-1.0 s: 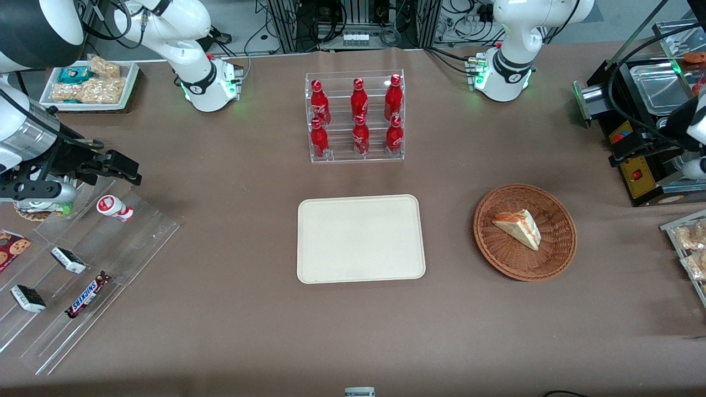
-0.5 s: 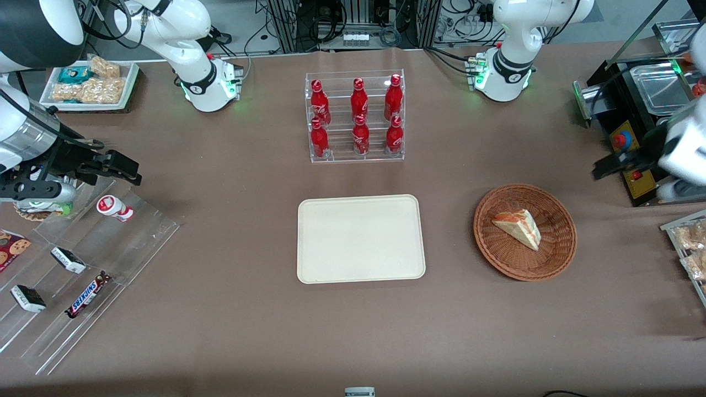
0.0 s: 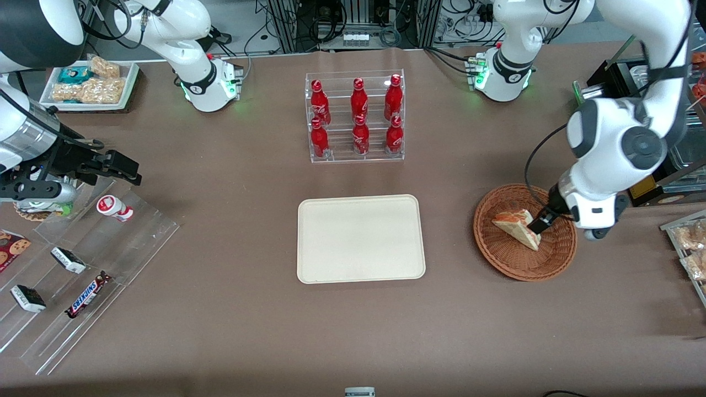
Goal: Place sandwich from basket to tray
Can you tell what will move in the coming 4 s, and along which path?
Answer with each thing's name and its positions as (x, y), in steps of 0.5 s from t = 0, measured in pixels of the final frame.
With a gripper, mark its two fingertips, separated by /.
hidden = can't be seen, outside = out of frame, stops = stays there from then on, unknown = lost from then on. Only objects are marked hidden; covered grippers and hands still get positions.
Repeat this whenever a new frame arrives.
triangular sandwich: (518, 228) (518, 228) (477, 233) (436, 237) (405, 240) (387, 242) (369, 244) (362, 245) (362, 245)
gripper: (532, 227)/(551, 204) (514, 229)/(530, 205) (518, 232)/(526, 222) (469, 227)/(476, 222) (381, 222)/(385, 222) (359, 233)/(366, 233) (357, 244)/(387, 240) (483, 234)/(517, 212) (576, 179)/(616, 167)

